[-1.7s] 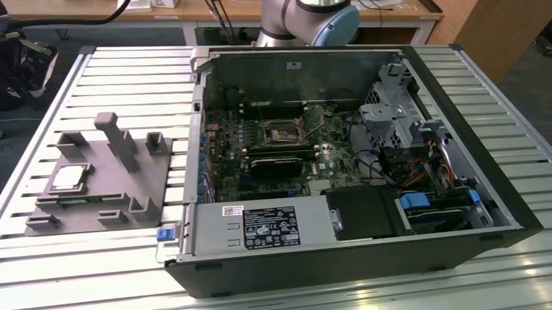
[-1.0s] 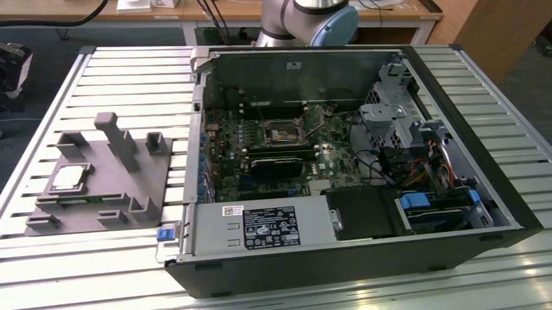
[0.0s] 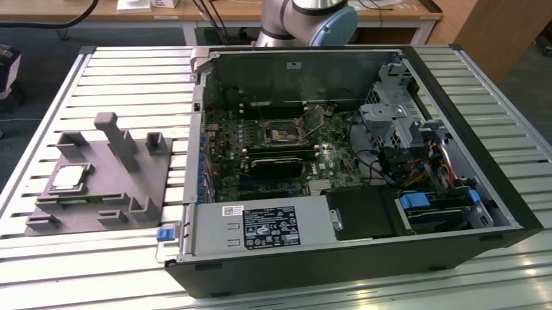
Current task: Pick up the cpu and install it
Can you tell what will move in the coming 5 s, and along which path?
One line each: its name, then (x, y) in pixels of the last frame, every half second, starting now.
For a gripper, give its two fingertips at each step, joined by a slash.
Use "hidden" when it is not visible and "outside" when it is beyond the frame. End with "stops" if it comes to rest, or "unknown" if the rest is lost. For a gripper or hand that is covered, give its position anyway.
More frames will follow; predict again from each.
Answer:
gripper: (15, 122)/(14, 122) (16, 123)/(15, 123) (17, 124)/(16, 124) (18, 126)/(18, 126) (19, 128)/(19, 128) (21, 129)/(20, 129) (22, 130)/(22, 130) (23, 131)/(23, 131) (24, 133)/(24, 133) stops

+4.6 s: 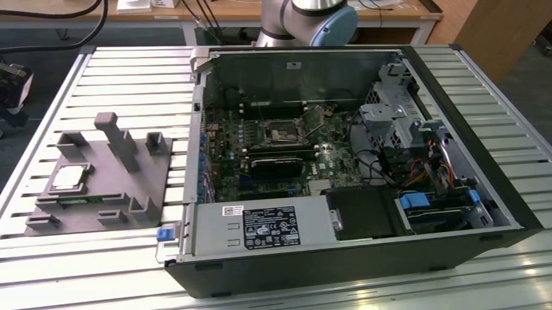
gripper: (26, 134)/(25, 134) (27, 135)/(26, 135) (28, 136)/(27, 136) (29, 137)/(28, 137) (30, 139)/(30, 139) (31, 140)/(31, 140) (32, 141)/(32, 141) (33, 142)/(33, 142) (35, 144)/(34, 144) stops

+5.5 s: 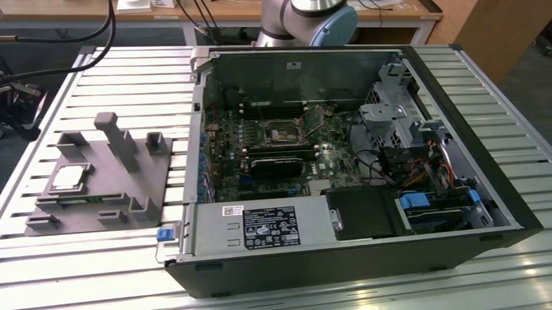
gripper: (38, 147)/(38, 147) (39, 148)/(39, 148) (40, 149)/(40, 149) (41, 150)/(41, 150) (42, 151)/(42, 151) (43, 152)/(43, 152) (44, 153)/(43, 153) (45, 154)/(45, 154) (46, 155)/(46, 155) stops

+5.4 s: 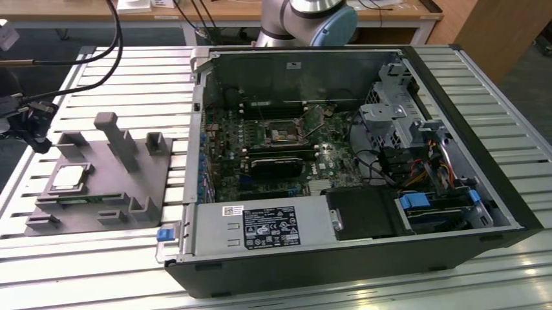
gripper: (49, 159)/(49, 159) (50, 160)/(50, 160) (53, 163)/(52, 163) (56, 166)/(55, 166) (64, 169)/(52, 170) (72, 172)/(49, 172) (79, 173)/(46, 175) (80, 176)/(48, 178) (82, 178)/(50, 180) (86, 180)/(51, 182) (87, 182)/(52, 184)

